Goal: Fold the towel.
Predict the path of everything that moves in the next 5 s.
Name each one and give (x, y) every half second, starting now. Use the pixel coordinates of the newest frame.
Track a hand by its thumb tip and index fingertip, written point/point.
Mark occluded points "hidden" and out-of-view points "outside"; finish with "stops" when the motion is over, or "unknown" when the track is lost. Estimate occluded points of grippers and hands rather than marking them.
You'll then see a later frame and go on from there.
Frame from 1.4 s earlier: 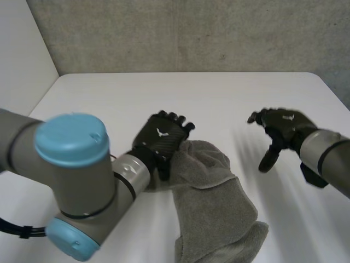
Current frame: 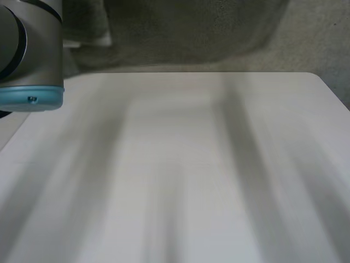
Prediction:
gray towel: (170, 30) (170, 79) (170, 127) (171, 146) (169, 144) (164, 141) (158, 140) (159, 137) (184, 139) (203, 149) (192, 149)
left robot hand: outside outside (110, 131)/(116, 122) (108, 131)/(115, 120) (106, 125)/(112, 114) (104, 119)/(110, 108) (102, 118)/(108, 109) (100, 122)/(107, 112) (111, 135)/(117, 125) (125, 141)/(132, 121) (129, 135)/(138, 103)
right robot hand: outside outside (224, 187)/(213, 149) (209, 192)/(197, 158) (210, 186)/(200, 156) (210, 183)/(201, 155) (212, 172)/(207, 152) (222, 148)/(215, 132) (253, 99)/(244, 83) (265, 110)/(252, 91) (256, 124)/(246, 108)

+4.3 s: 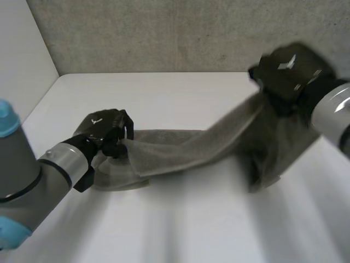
gray towel: (211, 149) (191, 148) (192, 150) (194, 152) (194, 152) (189, 159) (185, 162) (184, 162) (195, 154) (186, 88) (177, 91)
left robot hand: (124, 150)/(130, 139) (127, 129)/(136, 95) (132, 144)/(143, 116) (138, 160)/(150, 138) (136, 156)/(148, 138) (124, 162)/(136, 145) (112, 161)/(123, 145) (100, 149)/(107, 135) (82, 133)/(88, 122) outside (89, 130)/(94, 121)
right robot hand: (271, 103)/(256, 82) (256, 121)/(246, 104) (255, 129)/(245, 113) (254, 137)/(245, 122) (254, 141)/(246, 126) (258, 150)/(249, 134) (262, 153)/(253, 138) (264, 149)/(255, 136) (289, 132)/(275, 118) outside (247, 144)/(235, 130)

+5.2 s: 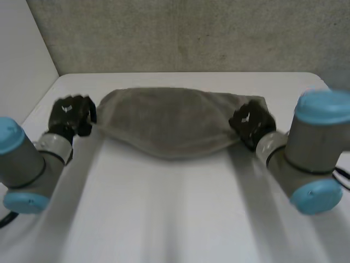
gray towel: (178, 121) (180, 125) (185, 136) (192, 149) (194, 137) (192, 123) (187, 133) (184, 142) (189, 147) (187, 144) (187, 144)
left robot hand: (89, 130)/(94, 121) (75, 129)/(79, 120) (70, 139)/(75, 132) (66, 152)/(73, 146) (75, 122)/(82, 114) (81, 99)/(87, 89) (68, 126)/(74, 119) (62, 145)/(69, 139) (86, 131)/(94, 119) (103, 138)/(115, 94) (104, 142)/(113, 94)
right robot hand: (247, 144)/(235, 130) (264, 163)/(257, 135) (291, 162)/(282, 139) (319, 156)/(307, 144) (316, 116)/(307, 105) (307, 91)/(300, 78) (319, 125)/(310, 112) (324, 148)/(314, 135) (299, 127)/(290, 113) (288, 127)/(275, 90) (294, 143)/(283, 116)

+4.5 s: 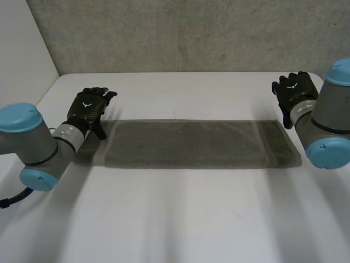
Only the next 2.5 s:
gray towel: (187, 144) (187, 144) (187, 144) (194, 145) (207, 146) (219, 148)
left robot hand: (103, 138)/(115, 94) (104, 142)/(113, 94) (104, 147)/(110, 95) (104, 149)/(108, 94) stops
right robot hand: (288, 127)/(275, 90) (294, 143)/(283, 116) (300, 159)/(291, 141) (293, 151)/(284, 134) (278, 127)/(267, 106) (262, 103)/(250, 78)

